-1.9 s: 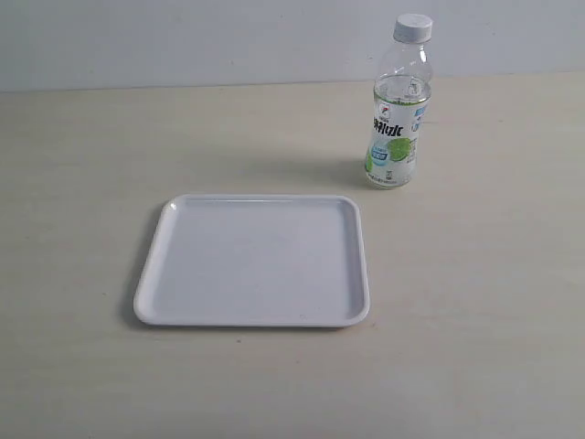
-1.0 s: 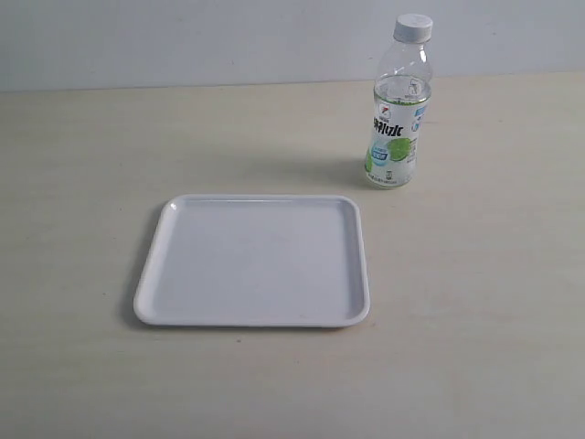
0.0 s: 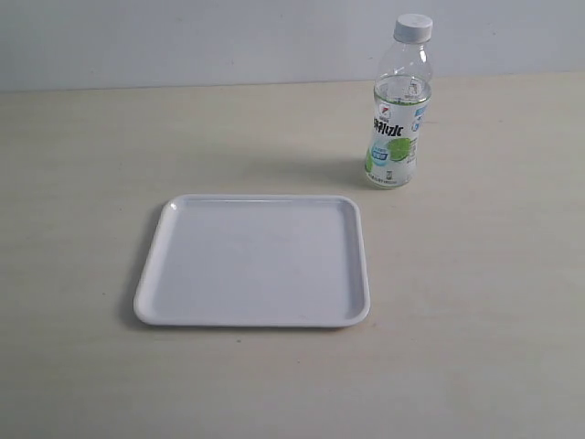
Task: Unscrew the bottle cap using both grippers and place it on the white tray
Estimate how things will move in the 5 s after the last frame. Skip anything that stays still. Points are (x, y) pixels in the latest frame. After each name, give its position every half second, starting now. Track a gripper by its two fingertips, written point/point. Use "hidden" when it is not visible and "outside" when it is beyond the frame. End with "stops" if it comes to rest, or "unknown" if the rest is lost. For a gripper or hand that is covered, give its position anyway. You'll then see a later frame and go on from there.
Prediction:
clear plastic bottle with lime label: (399, 113) (399, 113) (399, 113) (399, 113) (399, 113) (397, 115) (386, 121) (377, 125) stops
white bottle cap: (413, 28) (413, 28) (413, 28) (413, 28) (413, 28) (409, 30) (386, 41) (366, 49) (366, 49) (366, 48) (362, 53)
robot's left gripper: outside outside outside outside outside outside outside outside outside (161, 19)/(181, 22) (283, 4)/(335, 9)
robot's right gripper: outside (431, 166)/(464, 150) (381, 177)/(437, 154) (366, 149)/(418, 125) (360, 134)/(411, 109) (371, 129)/(400, 114) (355, 142)/(378, 113) (356, 152)/(378, 122) (357, 153)/(379, 123) stops

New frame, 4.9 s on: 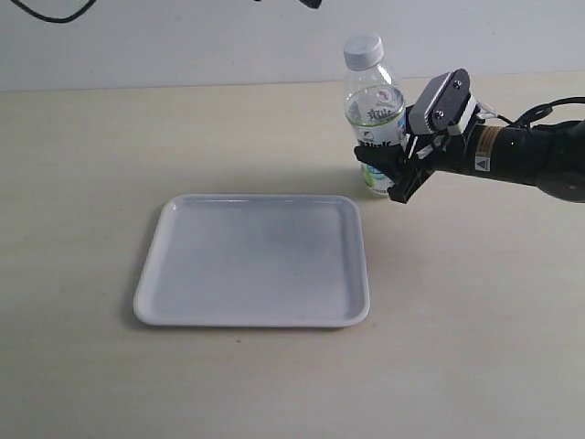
white bottle cap: (363, 51) (357, 59) (355, 62) (355, 63) (355, 63) (355, 63) (356, 62) (356, 62) (353, 64) (349, 67) (348, 71)
robot's left gripper: outside (320, 32)/(372, 37) (328, 49)/(380, 52) (340, 50)/(392, 57) (340, 47)/(391, 62) (337, 37)/(390, 52) (337, 45)/(389, 60) (342, 49)/(383, 60) (342, 51)/(378, 59) (328, 75)/(371, 60) (336, 87)/(377, 61)

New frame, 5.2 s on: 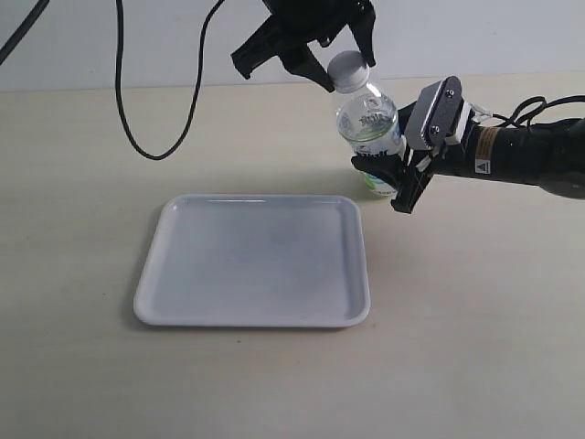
white bottle cap: (348, 71) (354, 62) (356, 59) (356, 59) (355, 62) (353, 64) (351, 66) (349, 68) stops
robot's left gripper: (336, 85)/(377, 57) (322, 74)/(414, 50) (335, 23)/(375, 82) (373, 8)/(344, 97) (390, 9)/(339, 96) (376, 32)/(348, 79) (369, 40)/(346, 81) (365, 46)/(348, 87) (360, 43)/(337, 87) (357, 45)/(337, 84) (346, 46)/(348, 83)

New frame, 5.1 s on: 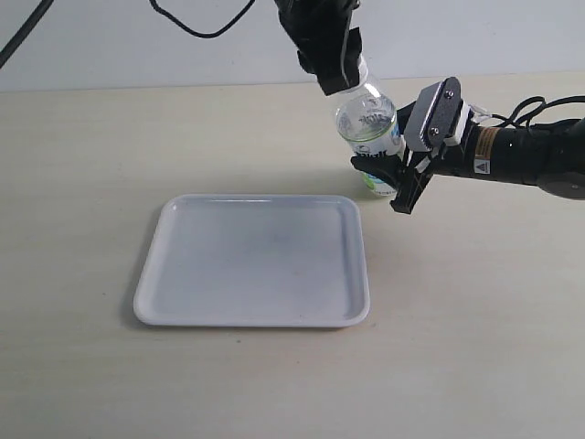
clear plastic bottle with lime label: (370, 133) (370, 133) (373, 134) (377, 134) (380, 134) (381, 134) (381, 136) stops
white bottle cap: (347, 71) (346, 71) (353, 72) (367, 70) (378, 68) (375, 67) (372, 70) (369, 73) (369, 74) (366, 76) (363, 76)
robot's left gripper: (342, 47)/(351, 82) (329, 58)/(365, 71) (336, 73)/(380, 62) (364, 70)/(365, 70) (332, 56)/(400, 75) (364, 11)/(363, 81) (384, 21)/(348, 88) (390, 12)/(352, 77) (394, 45)/(355, 103) (383, 53)/(361, 94) (371, 53)/(365, 95)
robot's right gripper: (355, 164)/(372, 127) (355, 163)/(371, 127) (353, 164)/(370, 128) (354, 162)/(372, 126) (353, 162)/(371, 128) (361, 164)/(378, 130) (360, 170)/(375, 134) (365, 172)/(379, 135) stops

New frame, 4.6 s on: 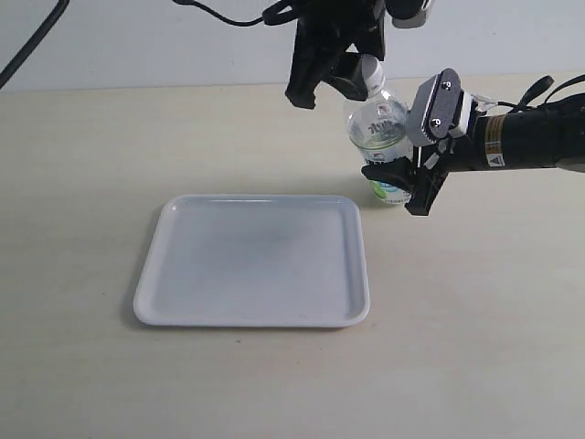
clear plastic bottle with lime label: (380, 139) (381, 139) (381, 140) (382, 140) (383, 140) (381, 141) (379, 142) (380, 139) (382, 131) (386, 123) (394, 113)
white bottle cap: (364, 76) (363, 76) (363, 77) (364, 76) (365, 75) (363, 77) (360, 77) (354, 63) (332, 19) (304, 35) hidden
robot's left gripper: (377, 53)/(359, 94) (370, 54)/(370, 95) (359, 59)/(382, 87) (353, 64)/(394, 74) (348, 75)/(394, 69) (344, 84)/(389, 64) (341, 85)/(384, 61) (339, 77)/(383, 51) outside (297, 27)/(330, 45) (288, 75)/(319, 96)
robot's right gripper: (365, 173)/(379, 136) (365, 172)/(378, 135) (364, 172)/(377, 135) (364, 171)/(377, 134) (363, 171)/(376, 134) (362, 172)/(375, 134) (362, 172)/(375, 134) (362, 172)/(374, 135) (362, 165)/(378, 131) (363, 157)/(384, 127) (367, 138)/(392, 115)

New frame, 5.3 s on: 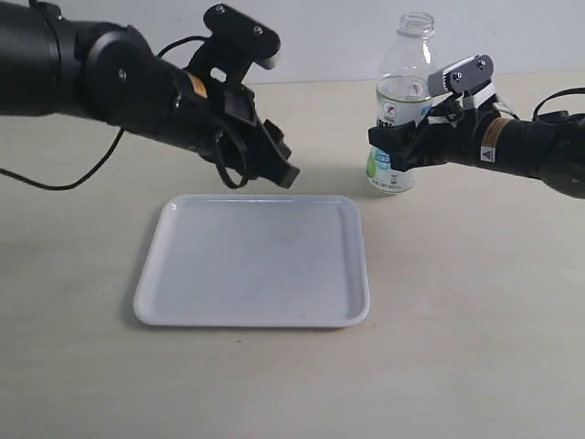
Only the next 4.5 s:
robot's left gripper: (262, 136)/(292, 157) (244, 154)/(273, 175) (245, 165)/(274, 185) (246, 166)/(273, 187) (242, 197)/(268, 218) (235, 232)/(260, 254) (233, 238)/(258, 260) (232, 243)/(257, 264) (226, 239)/(262, 269) (223, 190)/(246, 208)
robot's right gripper: (369, 134)/(398, 119) (366, 136)/(394, 121) (360, 140)/(398, 118) (365, 158)/(406, 134) (394, 192)/(440, 174) (405, 196)/(456, 184) (405, 196)/(457, 185) (406, 196)/(457, 185) (406, 196)/(457, 185) (438, 176)/(446, 174)

